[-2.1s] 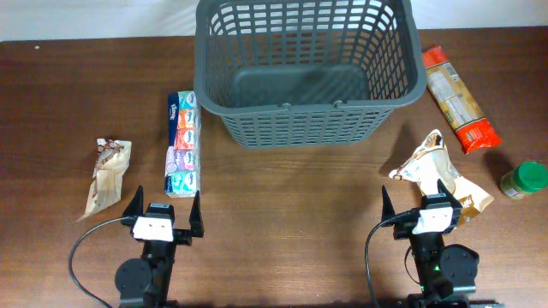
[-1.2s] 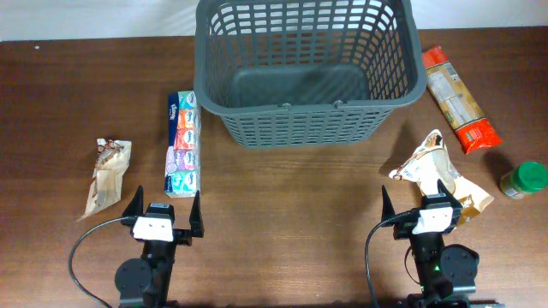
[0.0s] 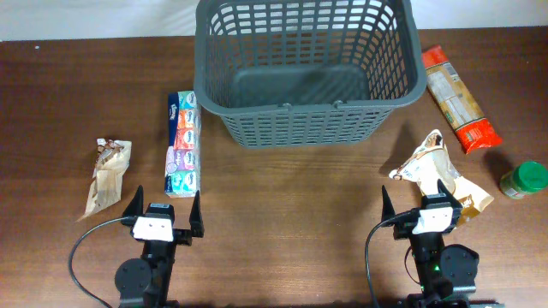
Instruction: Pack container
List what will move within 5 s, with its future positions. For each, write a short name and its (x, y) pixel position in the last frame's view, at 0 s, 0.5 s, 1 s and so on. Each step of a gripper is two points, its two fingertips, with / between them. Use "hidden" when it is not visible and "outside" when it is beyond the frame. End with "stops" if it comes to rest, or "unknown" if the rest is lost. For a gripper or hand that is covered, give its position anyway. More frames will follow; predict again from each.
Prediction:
robot's left gripper: (149, 189)/(195, 193) (149, 189)/(195, 193) (149, 188)/(195, 192) (183, 188)/(223, 206) (211, 202)/(243, 232) (187, 193)/(231, 234) (183, 170)/(227, 208) (219, 147)/(263, 183) (258, 174)/(301, 211) (257, 181)/(300, 218) (271, 193)/(291, 210)
robot's right gripper: (390, 188)/(436, 181) (390, 188)/(436, 181) (390, 188)/(436, 181) (388, 184)/(435, 176) (387, 193)/(436, 174) (410, 133)/(465, 117) (390, 74)/(438, 55) (380, 72)/(422, 58) (374, 53)/(415, 33) (342, 56)/(378, 38) (345, 58)/(380, 45)

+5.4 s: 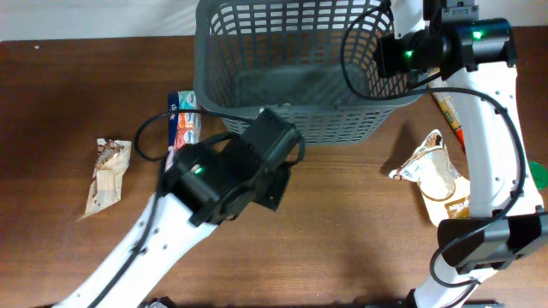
robot's left gripper: (267, 178)/(267, 178) (255, 157)/(255, 157) (254, 142)/(254, 142) (245, 134)/(245, 134) (246, 130)/(246, 130) (242, 126)/(242, 126) (242, 124)/(242, 124) (246, 129)/(246, 129) (247, 128)/(247, 128) (247, 128)/(247, 128) (243, 126)/(243, 126)
robot's right gripper: (379, 56)/(379, 56) (385, 66)/(385, 66) (386, 76)/(386, 76) (386, 82)/(386, 82) (386, 86)/(386, 86) (375, 89)/(375, 89) (377, 92)/(377, 92) (379, 92)/(379, 92) (380, 93)/(380, 93) (380, 95)/(380, 95) (384, 70)/(384, 70)

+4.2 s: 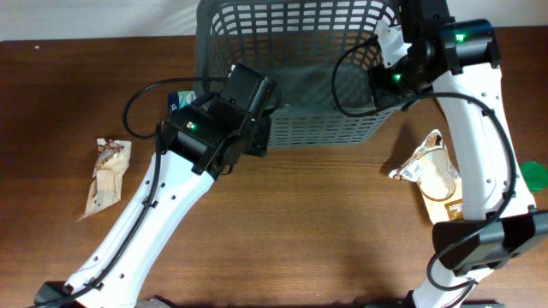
robot's left gripper: (247, 128)/(247, 128) (247, 128)/(247, 128) (230, 124)/(230, 124) (202, 129)/(202, 129) (195, 144)/(196, 144) (194, 146)/(195, 147) stops
robot's right gripper: (380, 93)/(380, 93) (380, 91)/(380, 91) (401, 49)/(401, 49) (484, 45)/(484, 45) (449, 35)/(449, 35) (430, 38)/(430, 38) (423, 31)/(423, 31) (421, 28)/(421, 28) (430, 32)/(430, 32) (422, 37)/(422, 37) (416, 36)/(416, 36)

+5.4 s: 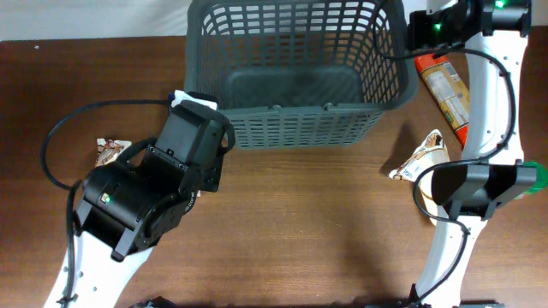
robot's left gripper: (193, 149)/(194, 149) (191, 148)/(193, 149) (110, 144)/(114, 143) (56, 163)/(87, 146) (49, 169)/(102, 140) (50, 174)/(104, 145) (51, 177)/(105, 149) (52, 179)/(105, 151) (52, 181)/(106, 153) stops
robot's right gripper: (408, 35)/(408, 35) (422, 36)/(425, 35) (528, 39)/(529, 39) (521, 69)/(528, 72) (473, 144)/(524, 167) (476, 115)/(521, 140) (530, 136)/outside (534, 143)/outside (524, 152)/outside (525, 156)/outside (522, 161)/outside

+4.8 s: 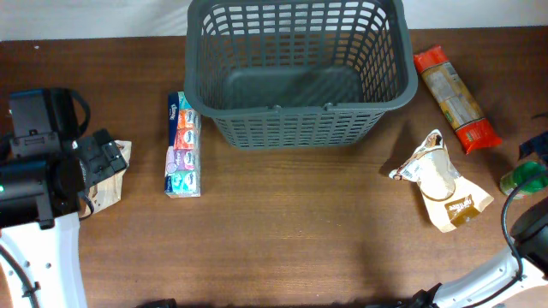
green-lidded jar: (524, 180) (524, 180) (524, 180) (524, 180) (524, 180) (524, 180) (524, 180) (524, 180) (524, 180) (526, 177) (533, 166)
robot's right gripper: (522, 161)/outside (520, 162)/(546, 196) (515, 164)/(542, 197) (509, 167)/(535, 200) (507, 167)/(534, 199) (504, 169)/(530, 200) (505, 168)/(530, 199) (505, 168)/(530, 199) (504, 168)/(530, 199) (507, 171)/(527, 196) (508, 174)/(524, 194)

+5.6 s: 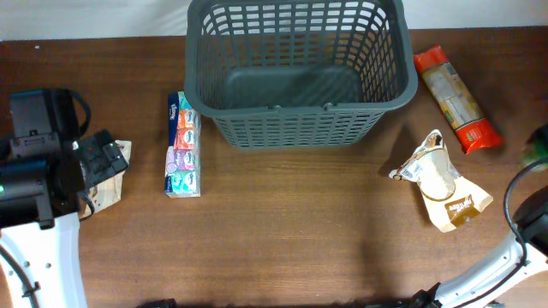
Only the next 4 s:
green-lidded jar: (542, 152) (542, 30) hidden hidden (330, 75) hidden hidden hidden hidden
robot's left gripper: (54, 183)/(108, 156) (54, 183)/(108, 156) (55, 189)/(109, 162) (60, 192)/(114, 165) stops
robot's right gripper: (533, 140)/outside (515, 11)/(541, 29) outside (323, 47)/(350, 45) (320, 78)/(344, 77) (328, 95)/(352, 95) (332, 103)/(356, 104) stops

